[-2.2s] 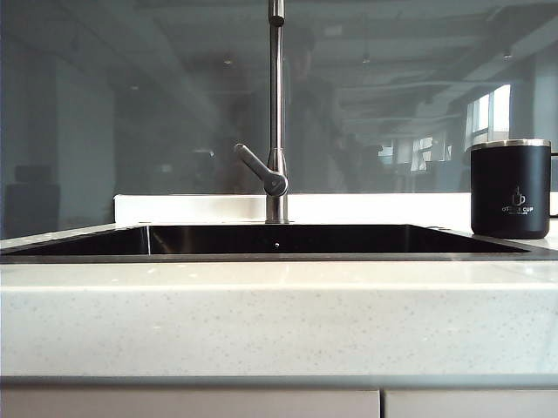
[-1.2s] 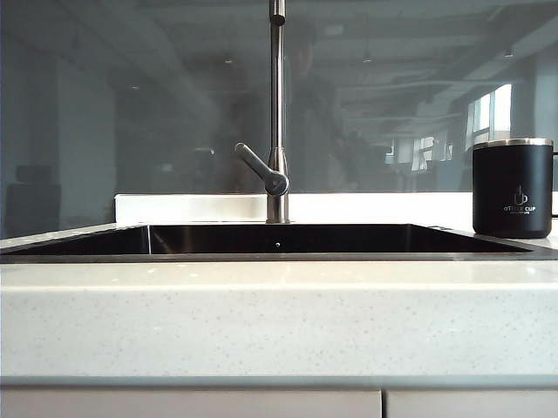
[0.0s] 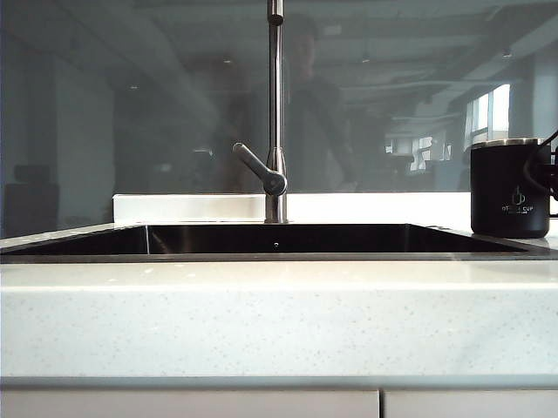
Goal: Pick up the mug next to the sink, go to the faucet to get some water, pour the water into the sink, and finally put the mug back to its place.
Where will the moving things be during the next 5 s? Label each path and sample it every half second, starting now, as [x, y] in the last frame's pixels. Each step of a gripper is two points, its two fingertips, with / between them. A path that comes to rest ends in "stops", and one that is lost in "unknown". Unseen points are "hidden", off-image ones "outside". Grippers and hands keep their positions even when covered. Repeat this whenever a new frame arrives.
black mug with steel rim: [512, 188] [514, 188] [490, 162] [380, 90] [286, 64] [276, 48] [272, 40] stops
robot's left gripper: outside outside outside outside outside [114, 151]/[116, 149] [198, 169]/[221, 149] [233, 147]/[252, 130] [241, 148]/[257, 131] [247, 152]/[256, 132] [248, 150]/[260, 131]
robot's right gripper: [555, 181]/outside outside outside [392, 86]/[394, 87] [325, 81]/[327, 82] [312, 58]/[314, 59] [309, 46]/[311, 47] stops

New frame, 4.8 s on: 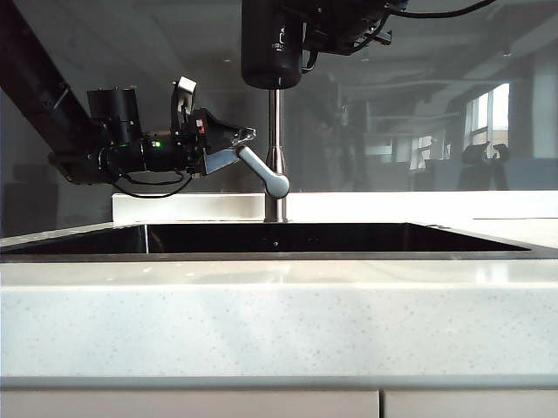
black mug with steel rim: [273, 37] [273, 39] [273, 42] [273, 44] [273, 47] [275, 51] [278, 66] [318, 65] [347, 76] [360, 72] [375, 63]
robot's left gripper: [249, 152]/[257, 131] [240, 147]/[257, 133] [230, 159]/[254, 148] [224, 159]/[248, 149] [223, 159]/[249, 150] [211, 157]/[242, 150] [227, 159]/[249, 147] [221, 158]/[245, 146] stops
robot's right gripper: [310, 48]/[312, 49] [310, 49]/[312, 50] [310, 51]/[312, 51] [310, 52]/[312, 52] [310, 53]/[312, 53] [310, 54]/[312, 54] [311, 62]/[313, 62] [345, 43]/[347, 42] [349, 45]/[350, 43] [342, 41]/[342, 38] [344, 34]/[344, 32]

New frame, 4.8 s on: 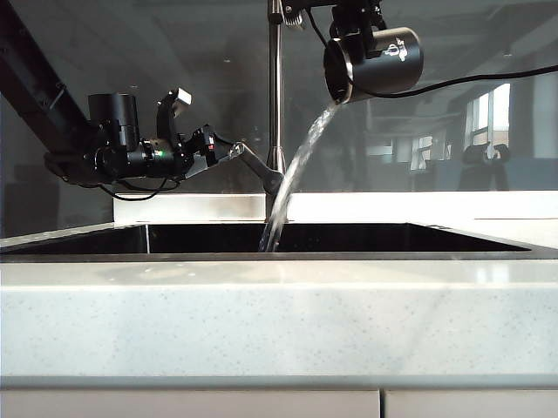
black mug with steel rim: [373, 65] [377, 60] [357, 66] [348, 94] [424, 145] [516, 161] [522, 173] [517, 184] stops
robot's right gripper: [344, 36]/[343, 33] [344, 32]/[343, 30] [338, 32]/[337, 30] [365, 84]/[367, 83] [457, 134]/[460, 134] outside outside outside outside outside outside

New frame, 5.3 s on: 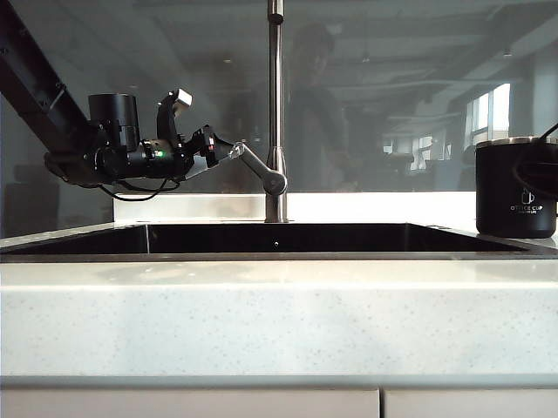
robot's right gripper: outside outside outside [556, 137]/[556, 138] [543, 137]/[544, 137] [546, 128]/[547, 128] outside outside outside outside outside

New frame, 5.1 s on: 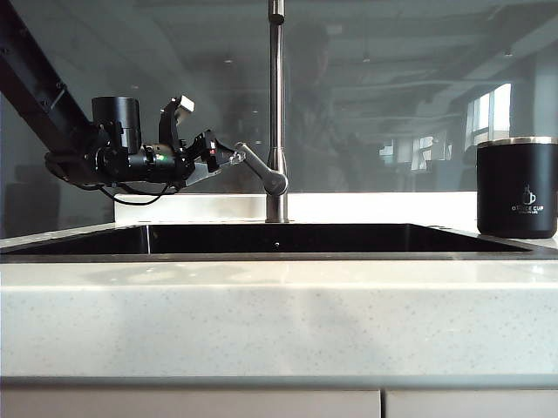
robot's left gripper: [221, 167]/[246, 154] [221, 167]/[245, 154] [220, 167]/[245, 154] [220, 167]/[245, 154] [220, 168]/[245, 154] [220, 168]/[245, 154] [220, 168]/[245, 155] [220, 174]/[245, 155] [171, 82]/[209, 69] outside outside

